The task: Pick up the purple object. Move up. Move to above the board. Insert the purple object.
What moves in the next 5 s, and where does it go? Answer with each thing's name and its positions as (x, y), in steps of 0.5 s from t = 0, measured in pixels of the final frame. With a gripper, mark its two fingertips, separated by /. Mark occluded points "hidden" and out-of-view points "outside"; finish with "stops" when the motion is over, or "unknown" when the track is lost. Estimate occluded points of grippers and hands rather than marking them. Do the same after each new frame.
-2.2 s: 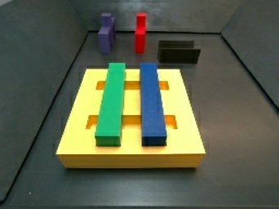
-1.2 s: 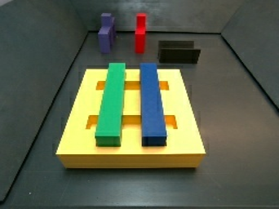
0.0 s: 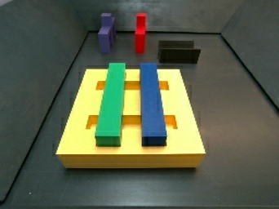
robot gripper: outside outside (127, 3)/(113, 0) (125, 4)/(111, 0) (121, 8)/(109, 0) (116, 17)/(109, 7) (110, 22)/(110, 12) (107, 23)/(111, 14) (108, 23)/(110, 17) stops

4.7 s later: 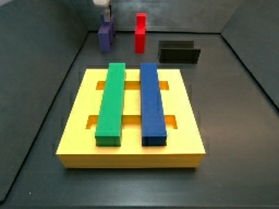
purple three-legged block: (106, 31) (106, 31) (105, 27) (102, 19) hidden hidden (126, 0) (133, 0) (133, 0) (133, 5) (133, 15)
robot gripper: (107, 22)/(108, 17) (107, 21)/(108, 17) (105, 16)/(107, 12) (103, 7)/(105, 3) outside outside outside outside outside outside outside

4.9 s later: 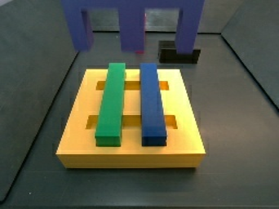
purple three-legged block: (133, 10) (131, 38) (130, 66) (129, 88) (131, 86) (133, 84) (134, 85) (133, 86) (131, 91) (129, 95) (130, 99)
robot gripper: outside outside outside (144, 70)/(115, 70) (146, 67)/(116, 67) (148, 66)/(117, 66) (149, 66)/(119, 67) (149, 68)/(119, 68) (146, 73)/(117, 73) (144, 78)/(116, 78) (144, 83)/(117, 83)

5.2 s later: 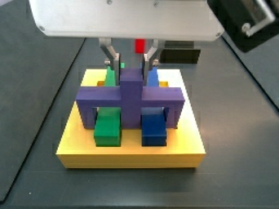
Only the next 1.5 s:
purple three-legged block: (131, 101) (131, 105) (132, 108) (133, 112)
robot gripper: (145, 85)/(118, 85) (146, 89)/(119, 89) (146, 93)/(120, 92) (146, 96)/(121, 96)

